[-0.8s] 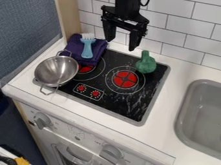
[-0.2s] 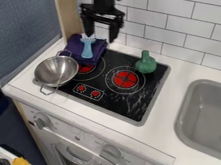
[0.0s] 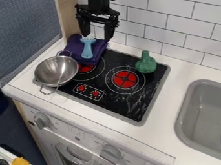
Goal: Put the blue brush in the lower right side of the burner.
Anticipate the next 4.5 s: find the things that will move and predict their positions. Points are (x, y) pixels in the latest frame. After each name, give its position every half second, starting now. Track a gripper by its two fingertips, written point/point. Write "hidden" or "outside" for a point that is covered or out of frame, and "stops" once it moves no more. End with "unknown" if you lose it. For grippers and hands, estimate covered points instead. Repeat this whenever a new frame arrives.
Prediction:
blue brush: (88, 46) (88, 46) (88, 46) (85, 45) (85, 46) (94, 55) (103, 64) (110, 73) (110, 82) (105, 85)
black robot gripper: (85, 37)/(106, 42) (75, 41)/(96, 46) (71, 45)/(92, 51) (77, 47)/(89, 51) (79, 49)/(89, 52) (88, 57)/(98, 60) (96, 65)/(107, 68) (103, 73)/(115, 77) (103, 81)/(114, 85) (99, 84)/(115, 91)

